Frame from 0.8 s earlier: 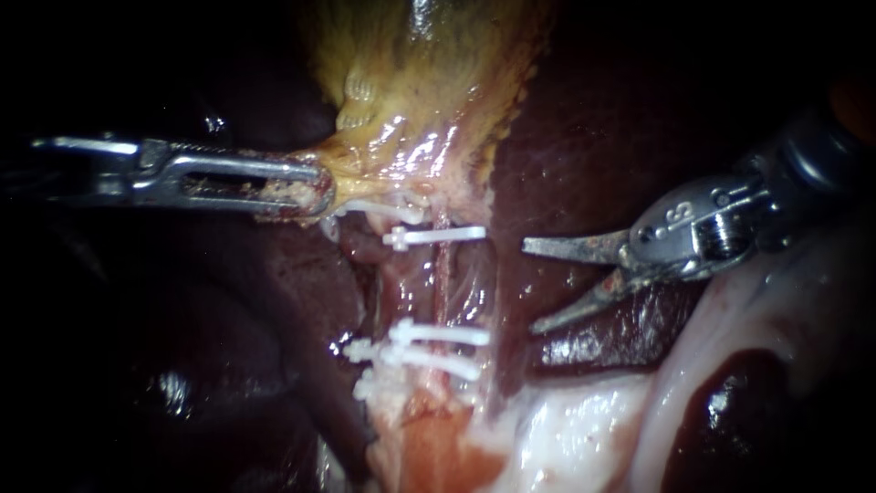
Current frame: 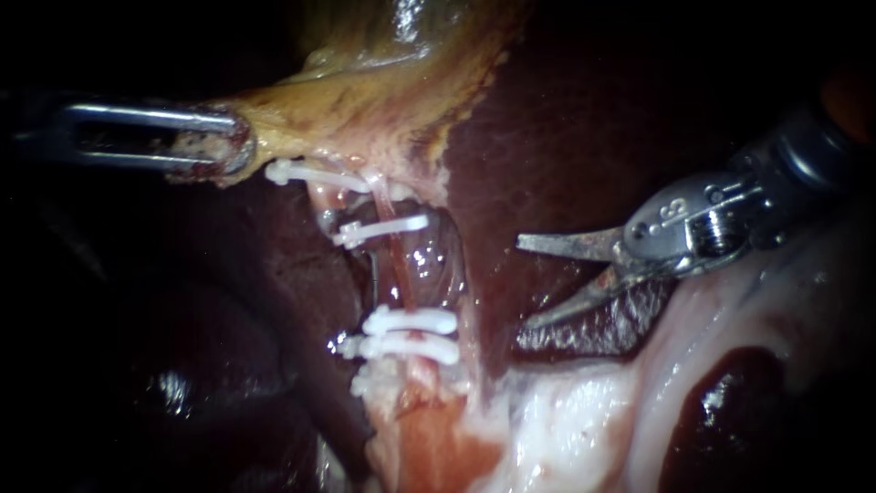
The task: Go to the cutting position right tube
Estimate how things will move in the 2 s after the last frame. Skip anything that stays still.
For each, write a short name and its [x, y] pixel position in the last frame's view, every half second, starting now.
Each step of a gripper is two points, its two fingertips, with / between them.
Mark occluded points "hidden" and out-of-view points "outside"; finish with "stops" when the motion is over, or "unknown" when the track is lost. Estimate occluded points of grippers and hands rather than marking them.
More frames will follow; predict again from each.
right gripper: [517, 241]/[526, 323] [462, 239]/[461, 313] [406, 237]/[396, 302] [350, 236]/[331, 292] [311, 259]/[304, 326]

